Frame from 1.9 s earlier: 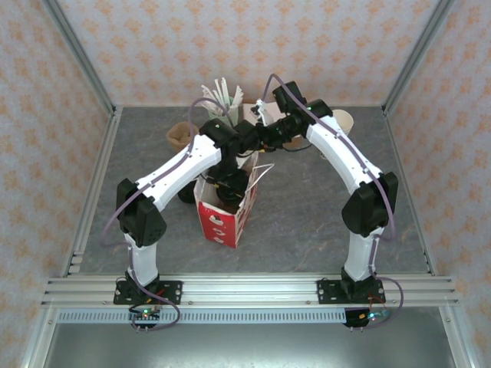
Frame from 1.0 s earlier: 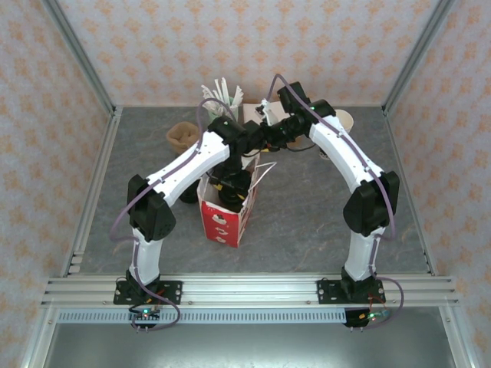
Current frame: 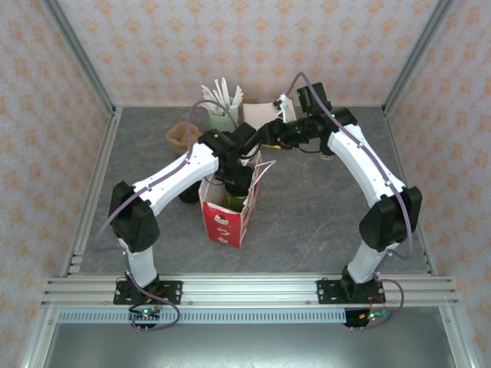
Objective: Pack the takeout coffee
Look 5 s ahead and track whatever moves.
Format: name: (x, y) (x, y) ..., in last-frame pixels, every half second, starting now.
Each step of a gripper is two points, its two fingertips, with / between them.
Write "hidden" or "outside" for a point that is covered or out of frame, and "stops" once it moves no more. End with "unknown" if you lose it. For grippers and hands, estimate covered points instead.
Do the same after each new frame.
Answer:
green coffee cup with black lid: (237, 195) (234, 200) (231, 204) (231, 204) (230, 204) (233, 203) (236, 200) (237, 197) (239, 195) (241, 192) (240, 191)
robot's left gripper: (232, 180)/(248, 186) (227, 188)/(243, 194) (221, 189)/(237, 195) (221, 183)/(237, 189) (222, 189)/(238, 194) (226, 189)/(241, 195) (232, 186)/(247, 192) (232, 182)/(248, 189) (228, 175)/(247, 183) (228, 175)/(251, 185) (230, 171)/(250, 179)

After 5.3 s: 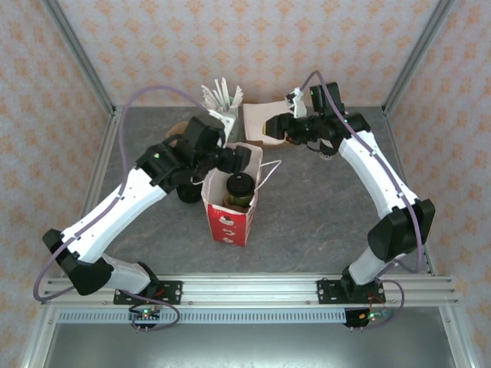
robot's left gripper: (221, 145)/(245, 152) (176, 104)/(204, 102) (197, 91)/(218, 85) (189, 88)/(207, 82) (187, 87)/(200, 79) (200, 87)/(205, 83) (201, 83)/(205, 80) (203, 81)/(205, 80) (206, 58)/(208, 57) (203, 40)/(205, 40) (203, 27)/(204, 27)
robot's right gripper: (263, 132)/(272, 134) (268, 125)/(279, 128) (269, 116)/(280, 120) (270, 115)/(282, 118) (275, 133)/(286, 136) (279, 136)/(290, 138) (277, 144)/(288, 146) stops

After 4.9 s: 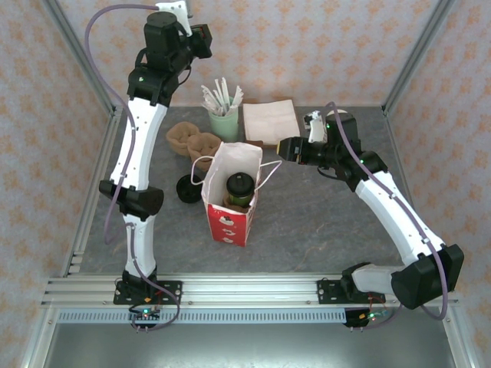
robot's left gripper: (203, 28)/(204, 28) (193, 32)/(199, 31) (193, 71)/(205, 67) (158, 97)/(185, 88) (135, 163)/(162, 153) (145, 139)/(171, 129) (177, 89)/(198, 83) (192, 83)/(204, 78) (195, 82)/(202, 77) (198, 85)/(203, 80) (200, 83)/(203, 81)
robot's right gripper: (278, 147)/(289, 149) (278, 149)/(289, 150) (278, 152)/(289, 153) (298, 152)/(318, 155) (339, 158)/(365, 169) (320, 142)/(340, 152) (300, 140)/(317, 146) stops

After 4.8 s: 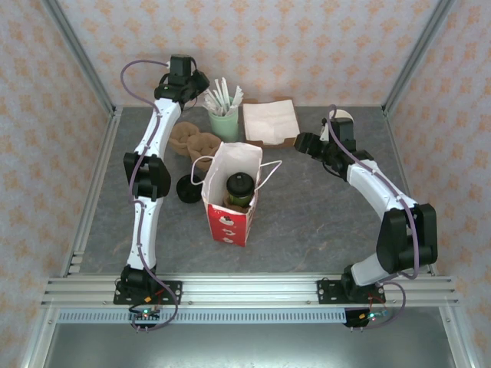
white paper-wrapped straw: (216, 110) (216, 110) (214, 100) (213, 90) (217, 91) (218, 96) (208, 90) (212, 148) (213, 182) (221, 190) (226, 190)
white paper-wrapped straw: (217, 110) (217, 110) (216, 100) (214, 90) (219, 89) (221, 93) (214, 82) (218, 139) (219, 182) (222, 192) (224, 190)
robot's left gripper: (199, 83)/(203, 80) (201, 84)/(203, 83) (202, 81)/(202, 81) (199, 47)/(199, 47) (207, 50)/(207, 50) (211, 57)/(212, 56) (193, 34)/(194, 34) (201, 99)/(201, 99) (213, 143)/(213, 143) (205, 146)/(215, 148) (204, 145)/(214, 147)
robot's right gripper: (298, 141)/(314, 148) (298, 141)/(314, 148) (298, 141)/(314, 148) (297, 142)/(312, 148) (296, 142)/(311, 148) (295, 142)/(310, 147) (290, 131)/(304, 137) (272, 121)/(287, 125) (263, 118)/(279, 121) (263, 120)/(283, 121) (264, 124)/(283, 124)

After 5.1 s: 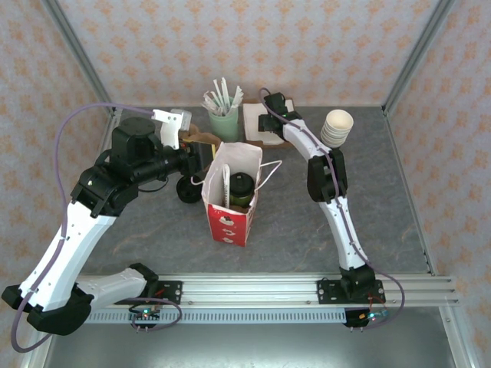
white paper napkin: (271, 122) (269, 122) (266, 117) (265, 94) (264, 70) (245, 104) (217, 146) (225, 170) (229, 175) (231, 180) (233, 184)
robot's left gripper: (204, 145)/(214, 147) (202, 145)/(212, 147) (202, 146)/(212, 148) (198, 146)/(209, 148) (191, 151)/(203, 153) (173, 151)/(187, 151) (168, 152)/(183, 152) (166, 155)/(181, 155) (163, 156)/(178, 156) stops
robot's right gripper: (264, 124)/(282, 124) (265, 124)/(277, 124) (267, 118)/(272, 118) (269, 78)/(270, 78) (275, 76)/(276, 76) (256, 110)/(257, 111) (228, 149)/(229, 150) (238, 175)/(238, 175) (238, 180)/(239, 180) (226, 161)/(241, 163) (224, 168)/(233, 170)

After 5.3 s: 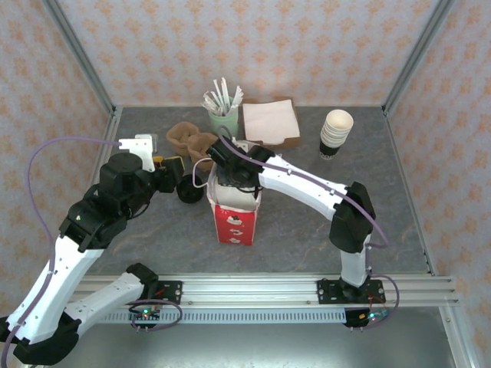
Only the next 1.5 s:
robot's left gripper: (162, 159)/(178, 159) (157, 153)/(182, 152) (123, 165)/(154, 155) (126, 184)/(153, 175)
robot's right gripper: (225, 176)/(234, 177) (217, 140)/(232, 141) (322, 137)/(352, 147) (340, 175)/(366, 184)

